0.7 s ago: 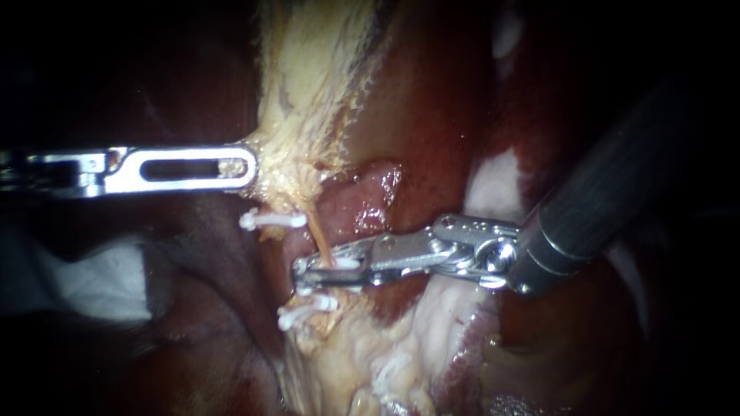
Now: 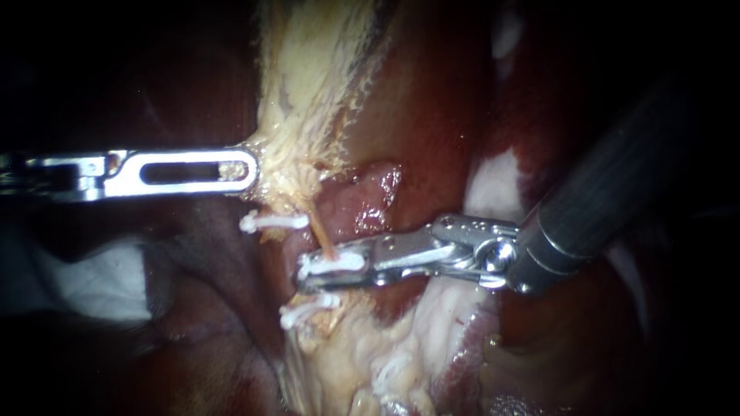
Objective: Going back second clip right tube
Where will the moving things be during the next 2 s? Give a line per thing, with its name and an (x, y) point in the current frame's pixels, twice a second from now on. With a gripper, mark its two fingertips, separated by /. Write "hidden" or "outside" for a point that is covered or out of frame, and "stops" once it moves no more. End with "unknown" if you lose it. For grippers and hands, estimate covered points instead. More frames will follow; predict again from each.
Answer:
right gripper: (301, 258)/(298, 282) (316, 236)/(306, 287) (341, 235)/(339, 292) (419, 236)/(422, 304) (453, 222)/(457, 292)

